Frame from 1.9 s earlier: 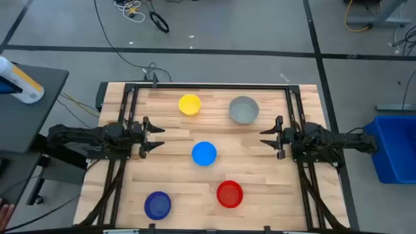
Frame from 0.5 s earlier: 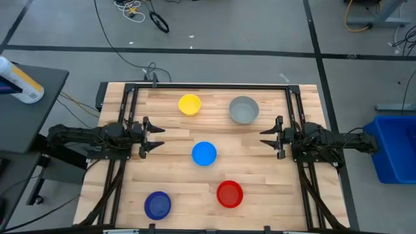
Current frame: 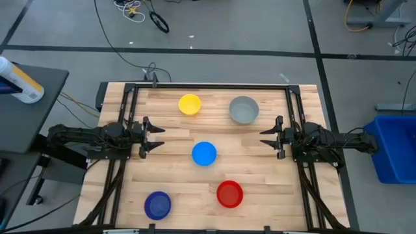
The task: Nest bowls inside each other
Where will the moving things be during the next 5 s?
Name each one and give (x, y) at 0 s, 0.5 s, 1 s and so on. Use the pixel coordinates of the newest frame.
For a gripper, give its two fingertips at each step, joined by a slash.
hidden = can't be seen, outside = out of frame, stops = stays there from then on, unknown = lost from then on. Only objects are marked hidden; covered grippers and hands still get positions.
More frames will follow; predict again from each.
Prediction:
robot's right gripper: (260, 141)/(260, 133) (260, 140)/(260, 133) (260, 138)/(260, 130) (261, 137)/(261, 130) (261, 134)/(261, 127) (254, 138)/(255, 131) (236, 149)/(235, 142) (216, 151)/(216, 144) (213, 148)/(213, 141) stops

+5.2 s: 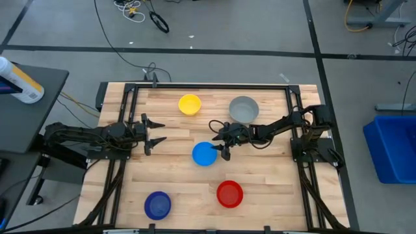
light blue bowl: (205, 154) (205, 155) (205, 155) (205, 156) (205, 157) (207, 153) (211, 142) (216, 131) (236, 110) (245, 103) (246, 105)
robot's right gripper: (211, 148)/(212, 140) (212, 151)/(212, 144) (212, 149)/(213, 146) (213, 151)/(213, 148) (212, 153)/(213, 146) (209, 154)/(209, 151) (206, 149)/(206, 149) (214, 122)/(214, 122) (242, 101)/(242, 100) (254, 95)/(254, 95) (255, 96)/(255, 96)

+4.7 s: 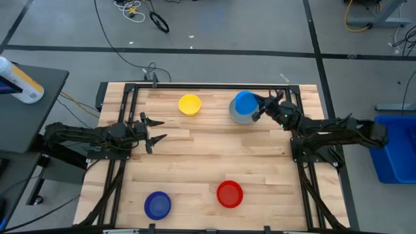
light blue bowl: (246, 103) (246, 107) (245, 107) (244, 108) (244, 109) stops
robot's right gripper: (254, 95)/(254, 95) (253, 99)/(254, 99) (253, 104)/(253, 104) (251, 102)/(251, 102) (249, 103)/(249, 103) (250, 104)/(250, 104) (250, 105)/(250, 105) (250, 105)/(250, 105) (248, 106)/(248, 106) (247, 104)/(251, 101) (229, 101)/(232, 96)

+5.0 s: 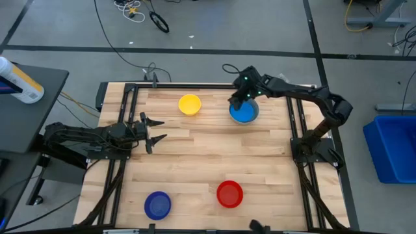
robot's right gripper: (229, 101)/(232, 96) (207, 105)/(211, 100) (198, 103)/(201, 100) (189, 101)/(190, 99) (184, 116)/(186, 113) (188, 111)/(191, 105) (199, 99)/(203, 94) (199, 102)/(202, 99) stops

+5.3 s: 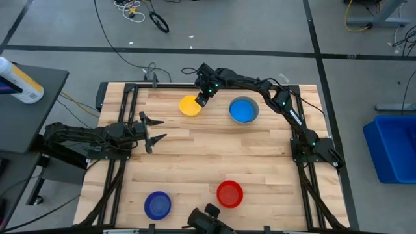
yellow bowl: (190, 106) (190, 106) (190, 106) (190, 106) (190, 106) (186, 105) (181, 105) stops
robot's right gripper: (199, 100)/(201, 98) (202, 101)/(202, 100) (197, 105)/(199, 102) (196, 104)/(200, 100) (200, 104)/(204, 100) (200, 104)/(204, 101) (196, 103)/(201, 99) (184, 99)/(184, 93) (201, 102)/(201, 102) (236, 111)/(236, 111) (253, 126)/(253, 126)

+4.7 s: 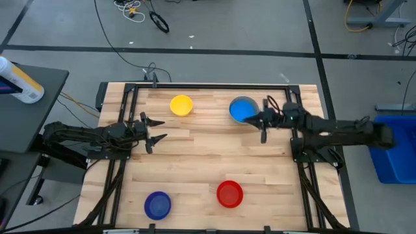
yellow bowl: (181, 105) (181, 105) (181, 105) (181, 105) (181, 105) (181, 106) (181, 106) (182, 106) (188, 105) (201, 102) (222, 100)
robot's left gripper: (165, 123)/(168, 134) (166, 124)/(169, 134) (166, 122)/(170, 132) (177, 118)/(182, 126) (191, 106)/(196, 114) (188, 104)/(195, 110) (187, 107)/(193, 113) (187, 109)/(192, 114) (190, 112)/(191, 112) (211, 112)/(211, 112) (228, 111)/(228, 111)
robot's right gripper: (243, 120)/(243, 119) (256, 127)/(256, 127) (260, 126)/(260, 126) stops

